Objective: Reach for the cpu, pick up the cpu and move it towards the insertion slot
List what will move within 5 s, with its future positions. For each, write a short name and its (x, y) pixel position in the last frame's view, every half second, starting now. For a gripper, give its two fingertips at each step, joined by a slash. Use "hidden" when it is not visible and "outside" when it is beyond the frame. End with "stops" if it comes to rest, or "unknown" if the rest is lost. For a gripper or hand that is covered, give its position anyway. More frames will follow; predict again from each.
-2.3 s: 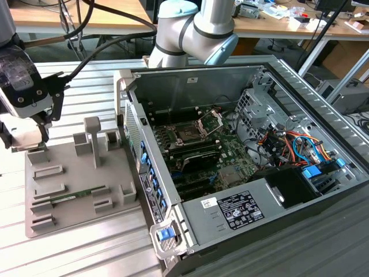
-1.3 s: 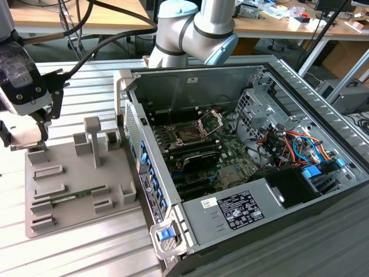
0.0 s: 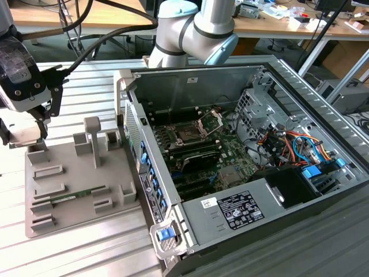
silver square CPU: (25, 136) (24, 135) (24, 135) (24, 134) (24, 134) (23, 133) (23, 131) (22, 130) stops
gripper: (41, 131)/(10, 137) (41, 130)/(9, 136) (41, 130)/(9, 136) (41, 130)/(9, 135) (41, 129)/(9, 135) (40, 128)/(8, 133) (40, 127)/(8, 133) (39, 125)/(6, 130) stops

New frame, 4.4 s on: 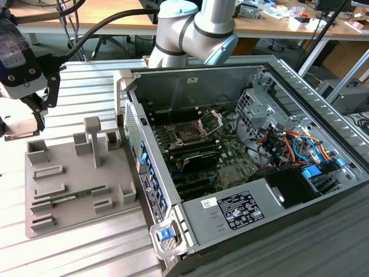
silver square CPU: (21, 128) (20, 127) (20, 126) (19, 125) (18, 123) (17, 122) (16, 120) (15, 118) (14, 116) (13, 114) (13, 113)
gripper: (39, 124)/(6, 129) (38, 123)/(5, 128) (38, 122)/(4, 127) (37, 120)/(4, 126) (37, 118)/(3, 123) (36, 117)/(2, 122) (36, 115)/(1, 120) (35, 113)/outside (34, 111)/outside stops

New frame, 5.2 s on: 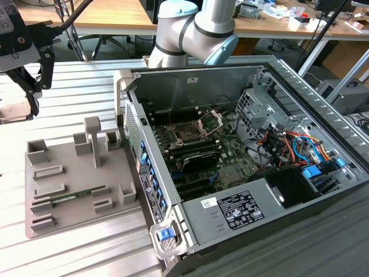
silver square CPU: (13, 112) (12, 111) (13, 110) (16, 109) (19, 109) (21, 108) (24, 108) (29, 107) (36, 106) (39, 106) (43, 106)
gripper: (33, 108)/outside (32, 106)/outside (32, 106)/outside (33, 106)/outside (36, 106)/outside (39, 106)/(4, 110) (43, 105)/(8, 110) (48, 105)/(13, 109) (54, 104)/(20, 109) (57, 104)/(23, 108) (60, 104)/(27, 108)

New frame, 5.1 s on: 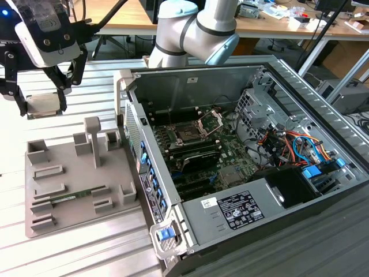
silver square CPU: (44, 106) (48, 105) (50, 105) (52, 104) (54, 104) (57, 104) (60, 104) (63, 103) (65, 103) (68, 103) (70, 103)
gripper: (61, 104)/(28, 108) (65, 103)/(32, 108) (67, 103)/(34, 107) (69, 103)/(36, 107) (71, 103)/(38, 107) (73, 102)/(41, 107) (76, 102)/(44, 106) (79, 102)/(48, 106) (81, 102)/(50, 106) (84, 101)/(53, 106) (86, 101)/(55, 105)

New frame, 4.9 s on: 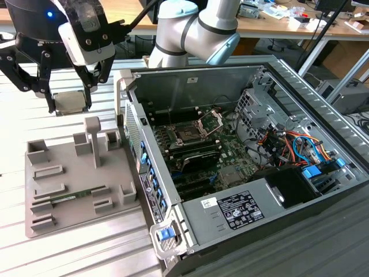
silver square CPU: (70, 103) (72, 103) (73, 102) (76, 102) (79, 102) (82, 101) (85, 101) (89, 101) (91, 100) (93, 100) (96, 100)
gripper: (85, 101)/(55, 105) (87, 101)/(56, 105) (89, 101)/(58, 105) (90, 101)/(59, 105) (96, 100)/(66, 104) (101, 100)/(71, 104) (102, 100)/(73, 104) (104, 100)/(75, 104) (105, 99)/(76, 103) (107, 99)/(78, 103) (110, 99)/(81, 103)

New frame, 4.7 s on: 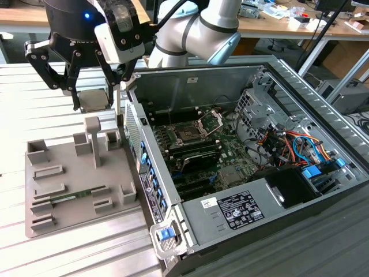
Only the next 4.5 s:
silver square CPU: (93, 100) (97, 100) (101, 100) (104, 99) (108, 99) (111, 99) (114, 98) (116, 98) (118, 98) (120, 98)
gripper: (108, 99)/(79, 103) (111, 99)/(83, 103) (114, 99)/(86, 102) (117, 98)/(89, 102) (121, 98)/(94, 102) (124, 98)/(97, 101) (126, 97)/(99, 101) (129, 97)/(102, 101) (131, 97)/(104, 101) (133, 97)/(106, 100)

